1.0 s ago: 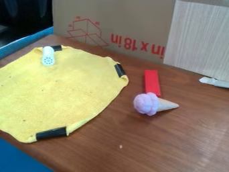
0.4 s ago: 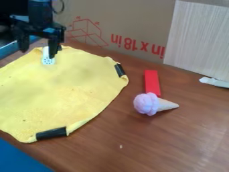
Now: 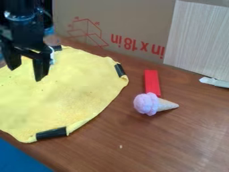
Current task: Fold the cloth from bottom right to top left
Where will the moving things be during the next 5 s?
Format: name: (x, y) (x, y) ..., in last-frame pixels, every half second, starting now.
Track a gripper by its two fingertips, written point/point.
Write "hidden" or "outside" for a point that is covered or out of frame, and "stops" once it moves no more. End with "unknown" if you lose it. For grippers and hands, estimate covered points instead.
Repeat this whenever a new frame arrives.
yellow cloth with black tape: (52, 90) (52, 90) (52, 90) (52, 90) (52, 90) (51, 87) (48, 86) (47, 82) (44, 75) (41, 68) (42, 64)
black robot gripper: (14, 69)/(40, 80) (15, 92)/(25, 105) (21, 111)/(27, 125) (29, 129)/(34, 144) (43, 140)/(45, 150) (49, 130)/(52, 135) (34, 119)/(34, 124) (25, 88)/(26, 92) (24, 63)/(25, 66) (25, 43)/(27, 46) (31, 35)/(33, 38)

